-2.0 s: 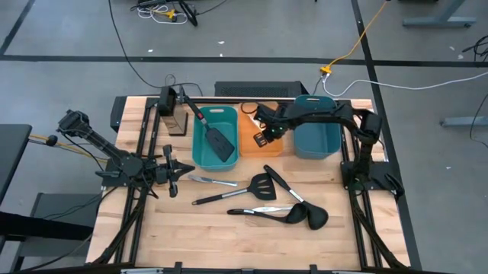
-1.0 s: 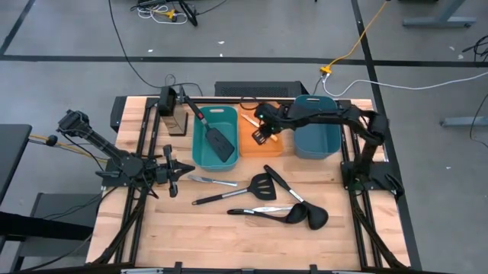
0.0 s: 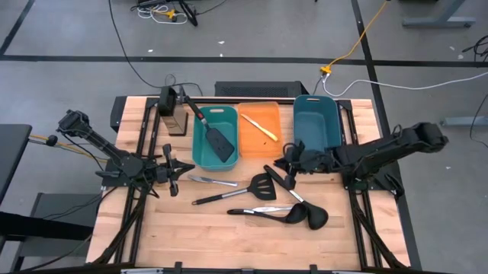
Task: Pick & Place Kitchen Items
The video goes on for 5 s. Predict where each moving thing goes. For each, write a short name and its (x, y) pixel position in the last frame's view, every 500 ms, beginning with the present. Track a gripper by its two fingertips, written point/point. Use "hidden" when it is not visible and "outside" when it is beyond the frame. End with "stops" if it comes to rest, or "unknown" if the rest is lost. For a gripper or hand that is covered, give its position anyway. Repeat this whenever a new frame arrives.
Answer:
black serving spoon: (271, 215) (271, 215) (271, 215) (271, 215) (271, 215) (271, 214) (271, 214) (271, 211) (274, 201) (294, 181) (311, 153)
robot's right gripper: (273, 164)/(274, 162) (279, 162)/(279, 161) (279, 170)/(279, 170) (258, 201)/(258, 199) (259, 217)/(260, 209) (257, 219)/(259, 211) (260, 219)/(262, 212) (261, 217)/(261, 215) (258, 213)/(258, 210) (293, 185)/(293, 182) (305, 168)/(305, 166)

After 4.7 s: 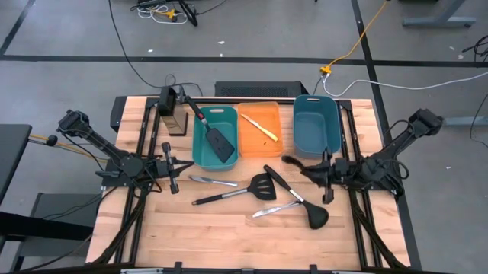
black serving spoon: (307, 170) (314, 142) (318, 118) (310, 110) (308, 115) (307, 121) (306, 124) stops
robot's right gripper: (302, 172)/(302, 170) (309, 156)/(309, 154) (314, 114)/(316, 113) (304, 108)/(306, 107) (300, 111)/(302, 110) (301, 113)/(303, 113) (302, 117)/(304, 117) (298, 119)/(303, 118) (287, 116)/(291, 112) (308, 134)/(308, 133) (315, 142)/(315, 142)

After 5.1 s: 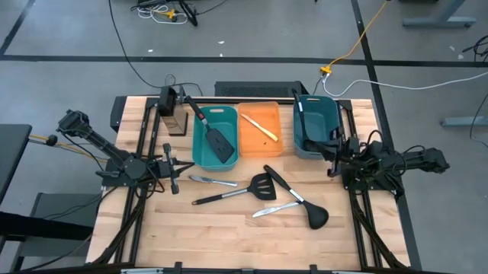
black slotted spatula: (241, 192) (241, 192) (241, 192) (241, 192) (241, 192) (240, 193) (238, 195) (237, 196) (228, 194) (220, 178) (212, 154)
robot's left gripper: (195, 163)/(195, 164) (195, 163)/(195, 164) (198, 172)/(198, 172) (207, 197)/(207, 201) (220, 195)/(220, 206) (219, 191)/(220, 202) (218, 194)/(218, 199) (216, 195)/(216, 199) (214, 194)/(213, 198) (192, 183)/(191, 187) (188, 181)/(187, 185)
robot's right gripper: (313, 143)/(313, 143) (309, 148)/(309, 148) (305, 152)/(306, 151) (305, 152)/(305, 152) (305, 156)/(304, 156) stops

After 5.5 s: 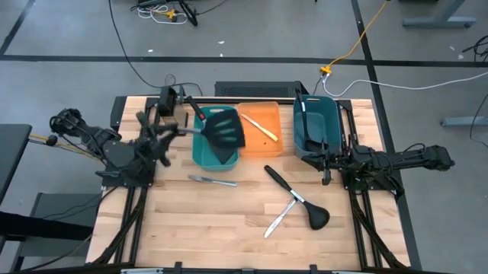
robot's left gripper: (178, 124)/(180, 129) (178, 101)/(177, 104) (188, 109)/(186, 111) (196, 113)/(193, 114) (194, 106)/(191, 107) (190, 102)/(187, 104) (185, 114)/(182, 116) (190, 115)/(185, 117) (190, 105)/(184, 110) (183, 127)/(183, 135) (179, 138)/(179, 138)

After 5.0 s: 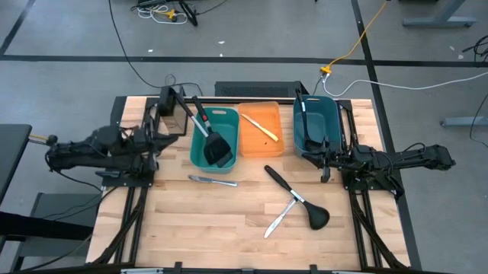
silver table knife: (280, 218) (280, 218) (280, 218) (280, 218) (280, 218) (280, 218) (279, 216) (274, 213) stops
robot's left gripper: (179, 138)/(179, 138) (191, 146)/(191, 146) (192, 148)/(192, 148) (192, 149)/(192, 150) stops
robot's right gripper: (301, 155)/(301, 155) (302, 154)/(302, 154) (299, 150)/(299, 150) (284, 185)/(283, 182) (286, 213)/(281, 204) (286, 217)/(281, 210) (281, 219)/(278, 215) (263, 219)/(263, 217) (257, 200)/(257, 200) (263, 197)/(263, 197) (259, 201)/(259, 201)

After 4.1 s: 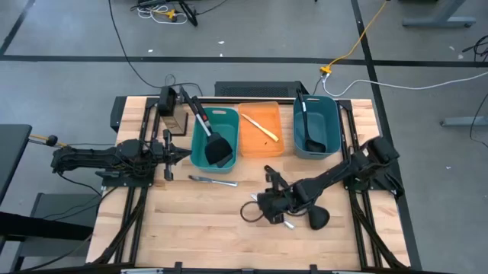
robot's left gripper: (193, 152)/(193, 153) (193, 152)/(193, 153) (193, 152)/(193, 153) (193, 152)/(193, 153) (193, 152)/(193, 153) (193, 156)/(193, 156) (193, 155)/(193, 155) (218, 182)/(218, 182) (248, 211)/(248, 211) (248, 215)/(248, 215) (248, 216)/(248, 216)
robot's right gripper: (262, 197)/(262, 197) (261, 197)/(261, 197) (259, 202)/(259, 202) (257, 207)/(257, 207) (257, 211)/(257, 211) (257, 215)/(257, 215) (251, 210)/(251, 210) (265, 206)/(265, 206) (286, 219)/(286, 218) (290, 228)/(291, 218) (292, 225)/(292, 216)

